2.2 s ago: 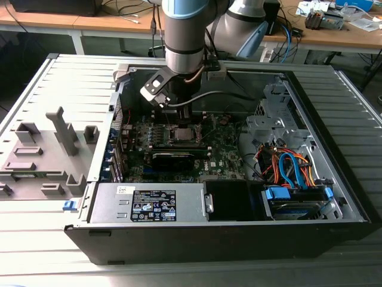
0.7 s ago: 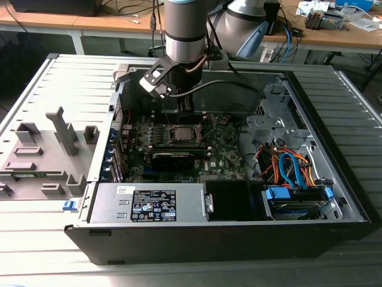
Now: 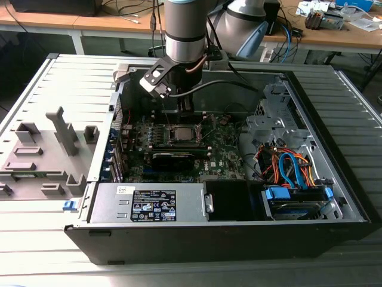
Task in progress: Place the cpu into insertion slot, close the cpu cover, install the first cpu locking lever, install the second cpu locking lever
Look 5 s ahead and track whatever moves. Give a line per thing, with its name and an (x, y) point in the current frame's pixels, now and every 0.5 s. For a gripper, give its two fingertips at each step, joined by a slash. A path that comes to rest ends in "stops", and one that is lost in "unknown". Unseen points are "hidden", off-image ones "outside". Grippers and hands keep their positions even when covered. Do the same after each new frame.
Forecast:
gripper: (184, 121)/(184, 121) (184, 122)/(184, 122) (187, 123)/(187, 123) (190, 123)/(190, 122) (192, 121)/(192, 121) (194, 120)/(194, 120) (198, 120)/(198, 120) (205, 120)/(205, 119) (212, 119)/(212, 119) (218, 119)/(217, 119) (221, 120)/(221, 119)

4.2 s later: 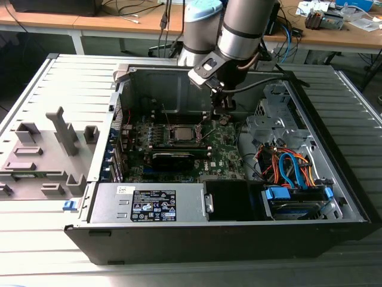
gripper: (214, 119)/(214, 119) (219, 119)/(219, 119) (221, 120)/(221, 119) (222, 120)/(222, 120) (223, 122)/(223, 121) (219, 121)/(219, 121) (213, 121)/(213, 120) (211, 121)/(211, 120) stops

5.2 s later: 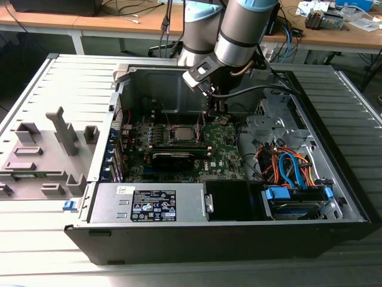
metal CPU socket cover: (201, 125) (200, 125) (199, 125) (199, 125) (198, 125) (194, 127) (184, 133) stops
gripper: (209, 121)/(209, 121) (208, 121)/(208, 121) (207, 121)/(207, 121) (206, 121)/(206, 121) (206, 121)/(206, 121) (205, 121)/(205, 121) (204, 121)/(204, 121) (201, 121)/(201, 121) (200, 121)/(200, 121) (197, 121)/(197, 121) (196, 121)/(196, 121)

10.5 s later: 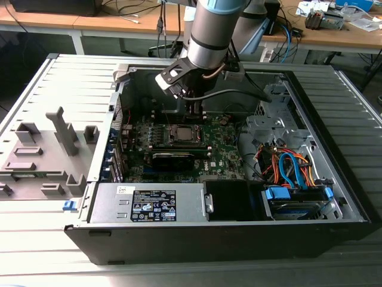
gripper: (188, 123)/(188, 123) (187, 124)/(187, 124) (186, 125)/(186, 125) (184, 128)/(184, 128) (182, 130)/(182, 130) (180, 132)/(180, 132) stops

